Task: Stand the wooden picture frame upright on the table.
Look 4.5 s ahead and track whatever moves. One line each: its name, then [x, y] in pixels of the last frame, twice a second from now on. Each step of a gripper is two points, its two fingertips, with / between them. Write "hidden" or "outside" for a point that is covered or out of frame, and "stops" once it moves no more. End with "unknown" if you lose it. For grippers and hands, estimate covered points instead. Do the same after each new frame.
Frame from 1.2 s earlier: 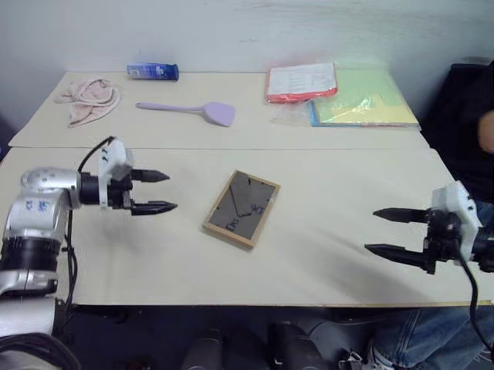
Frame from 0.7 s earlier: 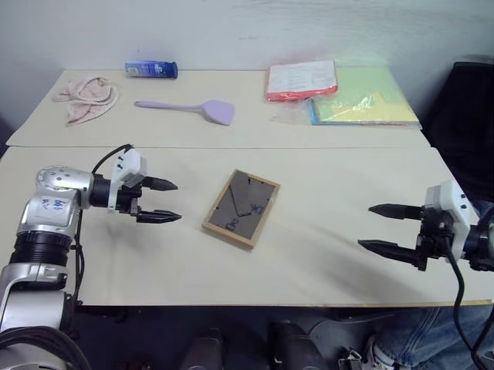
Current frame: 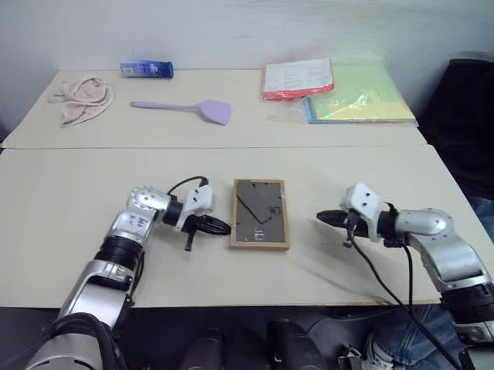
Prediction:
wooden picture frame: [260, 214] [264, 214] [264, 213] [263, 207] [267, 198] [269, 192] [266, 191] [262, 190] [260, 183] [252, 153]
left gripper: [230, 228]/[231, 230] [237, 229]/[242, 228] [248, 232]/[255, 228] [257, 228]/[262, 224] [256, 222]/[260, 219] [256, 217]/[260, 215] [251, 215]/[255, 213] [247, 215]/[251, 212] [224, 201]/[230, 209] [184, 180]/[199, 214]
right gripper: [316, 214]/[316, 217] [298, 219]/[298, 221] [289, 223]/[289, 225] [297, 210]/[295, 218] [288, 175]/[280, 199] [287, 175]/[277, 206] [300, 170]/[294, 204] [296, 161]/[297, 184] [276, 166]/[277, 179] [266, 164]/[262, 180]

